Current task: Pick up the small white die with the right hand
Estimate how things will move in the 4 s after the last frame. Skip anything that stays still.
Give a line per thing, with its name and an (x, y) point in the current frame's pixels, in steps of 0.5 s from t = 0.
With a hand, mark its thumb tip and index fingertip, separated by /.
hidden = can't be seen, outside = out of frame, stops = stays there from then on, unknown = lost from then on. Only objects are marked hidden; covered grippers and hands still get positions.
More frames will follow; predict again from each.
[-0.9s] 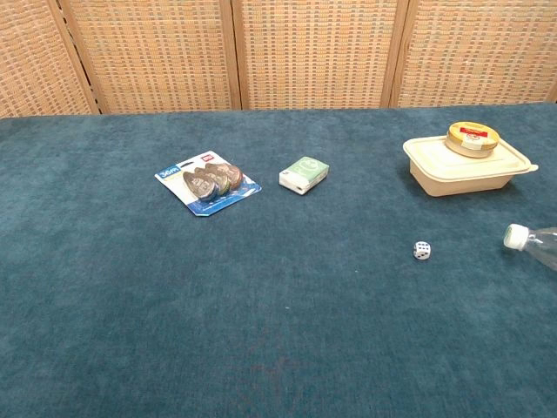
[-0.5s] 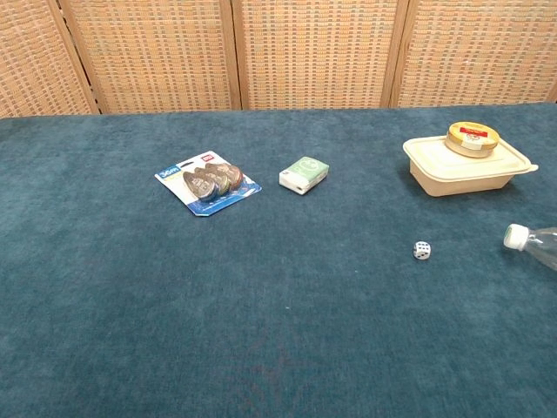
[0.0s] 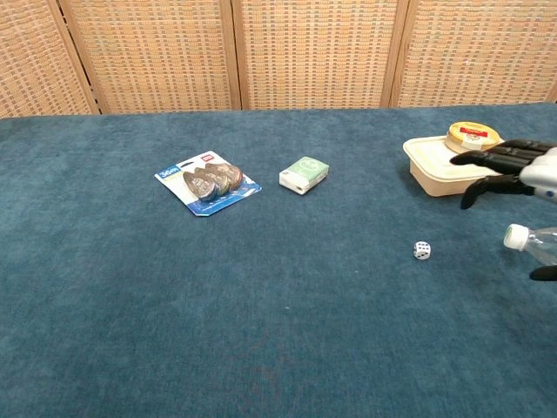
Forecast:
small white die: (422, 251) (422, 251) (422, 251) (421, 250) (421, 250) (406, 231) (371, 134) (289, 171) (249, 200)
right robot hand: (532, 275)/(464, 206) (444, 263)/(399, 226) (431, 258)/(400, 229) (430, 257)/(406, 235) (430, 256)/(420, 241) (414, 238)/(406, 221) (380, 144)/(371, 122) (384, 117)/(353, 80) (503, 134)/(475, 71)

